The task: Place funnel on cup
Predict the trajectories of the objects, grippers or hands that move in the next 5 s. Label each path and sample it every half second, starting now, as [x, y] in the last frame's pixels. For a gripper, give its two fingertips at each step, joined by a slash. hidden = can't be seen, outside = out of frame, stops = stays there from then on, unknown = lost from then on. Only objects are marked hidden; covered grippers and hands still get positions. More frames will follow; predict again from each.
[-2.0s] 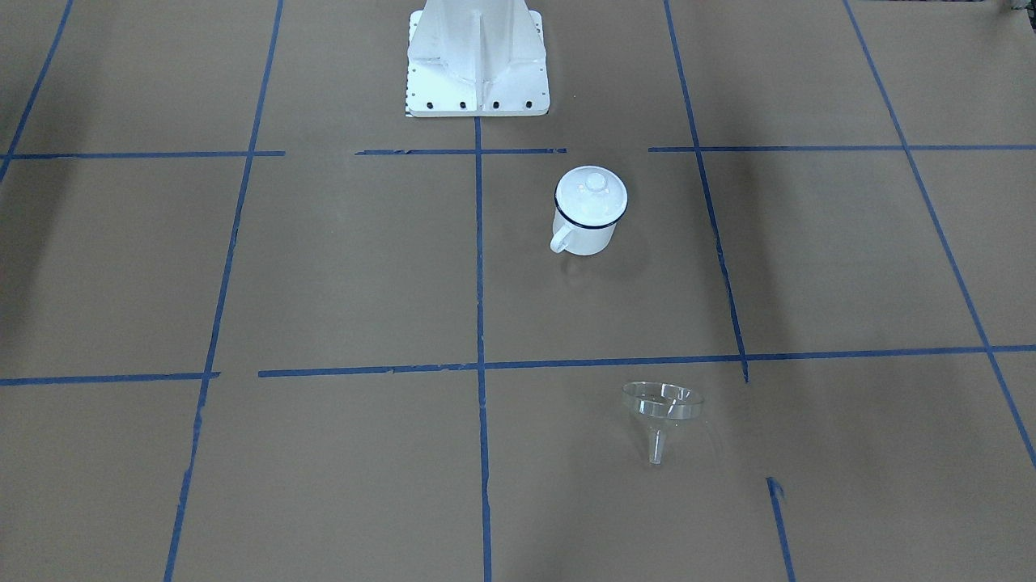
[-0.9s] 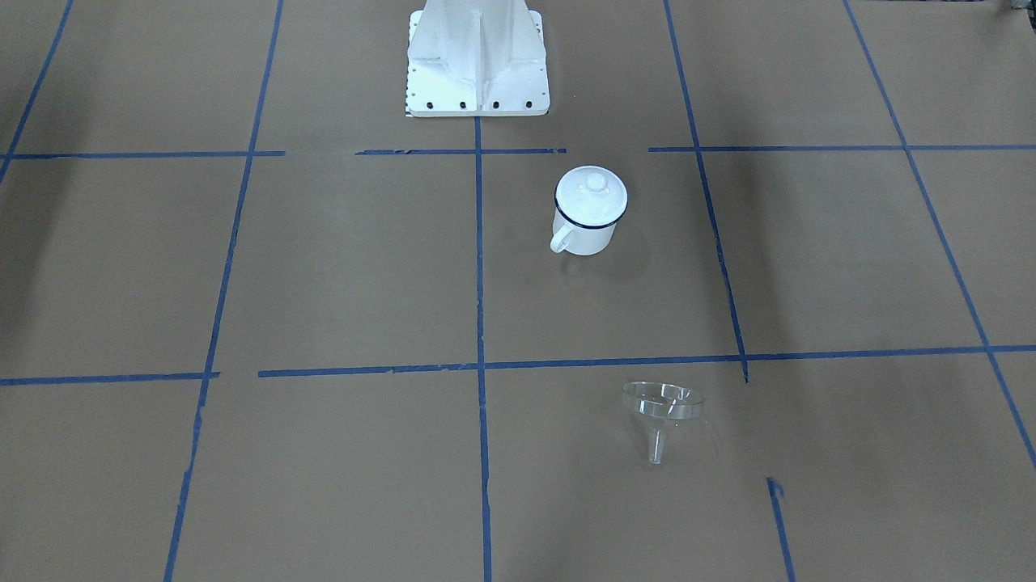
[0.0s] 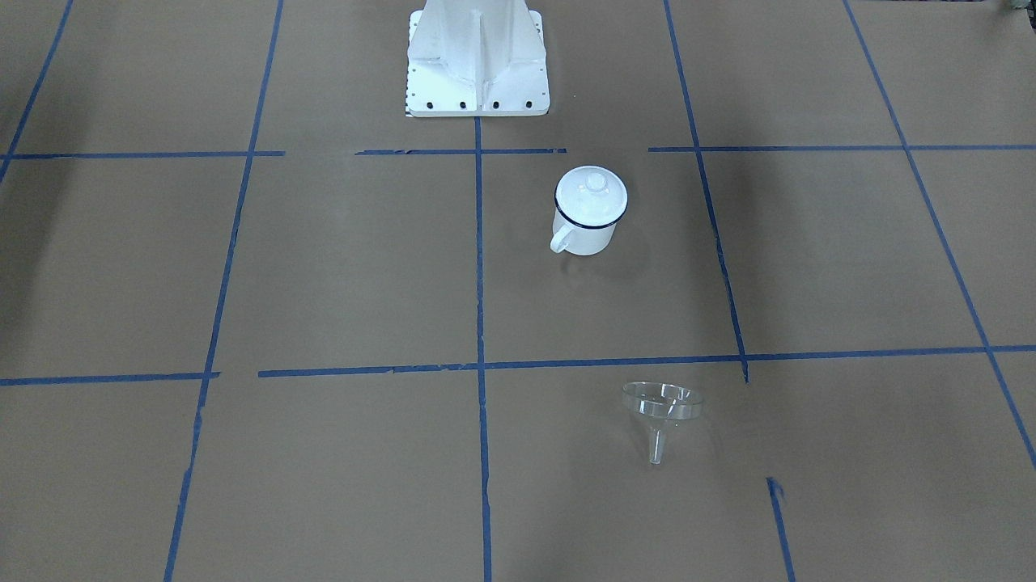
white round lid: [591, 194] [591, 194] [591, 194] [591, 194] [591, 194] [591, 194] [591, 194] [591, 195] [596, 196] [631, 199] [666, 203]
robot's left gripper: outside outside outside/[1034, 222] [924, 208]/[857, 203] [739, 198]/[678, 191] [649, 186]/[590, 179] [622, 181]/[566, 179] [612, 184]/[572, 182] [608, 183]/[586, 182] [631, 172]/[608, 171] [678, 184]/[655, 184]

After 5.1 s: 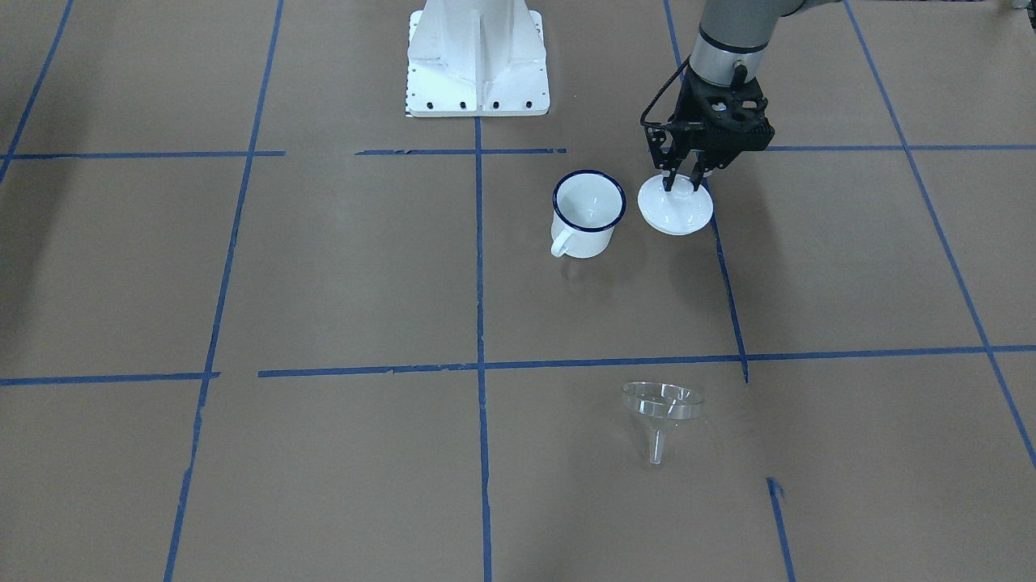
white round lid: [675, 204] [680, 225] [685, 247] [686, 254] [686, 254] hidden hidden hidden hidden [686, 254] [686, 254]
clear funnel: [662, 412] [662, 412] [662, 412] [662, 412] [662, 412] [662, 412] [662, 412] [666, 416] [674, 417] [686, 363] [669, 287]
robot's left gripper: [690, 189]/[667, 189] [710, 221]/[689, 221] [703, 241]/[683, 240] [714, 237]/[664, 235] [723, 257]/[666, 256] [678, 310]/[628, 328] [660, 383]/[629, 416] [664, 406]/[637, 438] [653, 428]/[648, 434] [661, 402]/[658, 404] [673, 247]/[668, 249]

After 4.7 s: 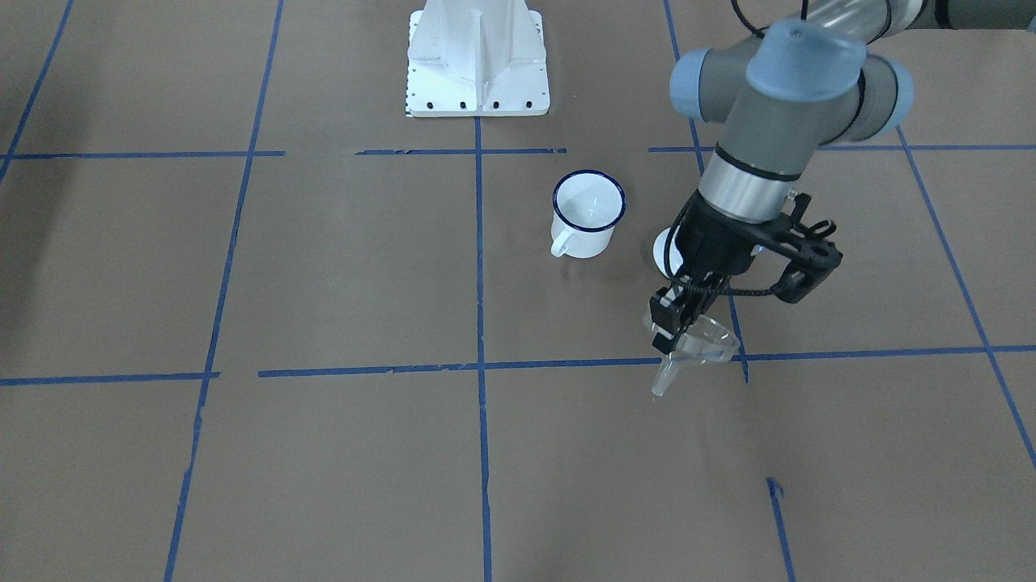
clear funnel: [690, 343] [656, 255] [623, 167] [613, 148] [607, 163] [598, 177] [591, 189] stops
robot's left gripper: [665, 353]/[661, 356] [658, 202]/[653, 204] [582, 142]/[577, 143] [577, 158]/[572, 159] [572, 170]/[567, 172] [571, 186]/[562, 188] [594, 180]/[544, 195] [622, 180]/[558, 188] [828, 232]/[748, 232] outside/[1019, 257] outside

